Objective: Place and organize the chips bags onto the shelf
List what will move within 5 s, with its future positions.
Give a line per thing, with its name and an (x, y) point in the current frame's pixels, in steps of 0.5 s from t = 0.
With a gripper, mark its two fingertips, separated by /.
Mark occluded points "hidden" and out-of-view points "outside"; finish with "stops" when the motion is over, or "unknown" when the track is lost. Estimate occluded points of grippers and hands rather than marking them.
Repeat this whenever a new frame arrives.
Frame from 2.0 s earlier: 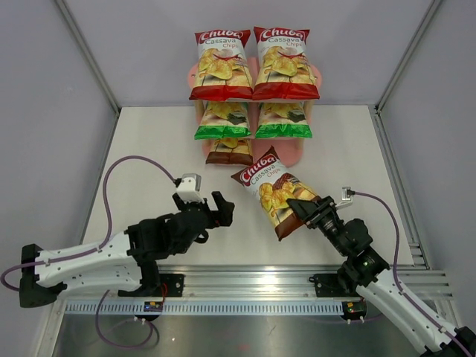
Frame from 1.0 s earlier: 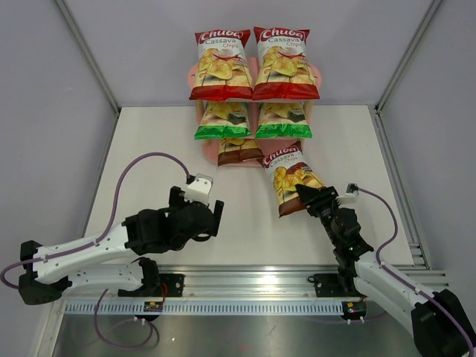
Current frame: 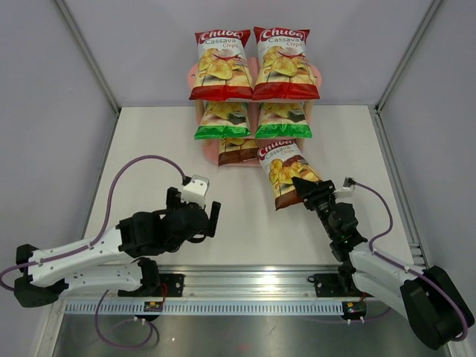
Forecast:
brown chips bag: (289, 173) (286, 170) (279, 166) (272, 165) (278, 162) (285, 158) (285, 154) (282, 152) (282, 149) (283, 143) (279, 143)
robot's left gripper: (187, 206)/(215, 215) (186, 206)/(214, 215) (186, 206)/(214, 215) (186, 206)/(214, 215) (186, 206)/(214, 216) (184, 206)/(212, 215) (184, 206)/(212, 215) (184, 206)/(213, 215) (184, 206)/(212, 215) (184, 206)/(212, 215) (177, 208)/(205, 217)
robot's right gripper: (295, 177)/(297, 182) (293, 174)/(295, 179) (287, 169)/(289, 175) (279, 170)/(280, 176) (286, 167)/(287, 173) (293, 164)/(295, 170) (293, 164)/(294, 170) (288, 161)/(289, 167) (288, 160)/(289, 167) (288, 153)/(289, 160) (281, 152)/(283, 161)

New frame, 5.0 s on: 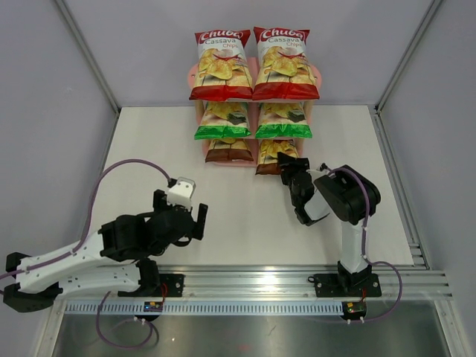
robot's left gripper: (175, 208)/(204, 217) (170, 206)/(198, 215) (168, 206)/(197, 214) (169, 205)/(197, 214) (168, 205)/(196, 214) (167, 206)/(196, 214) (167, 206)/(196, 214) (167, 205)/(195, 214) (162, 204)/(192, 210) (149, 199)/(179, 199) (122, 196)/(151, 186)
robot's right gripper: (280, 152)/(283, 162) (281, 154)/(282, 166) (283, 161)/(283, 173) (282, 162)/(283, 174) (281, 163)/(281, 169) (282, 155)/(282, 161) (281, 154)/(281, 160) (282, 150)/(283, 164) (288, 160)/(291, 176) (315, 164)/(330, 177) (335, 173)/(362, 180)

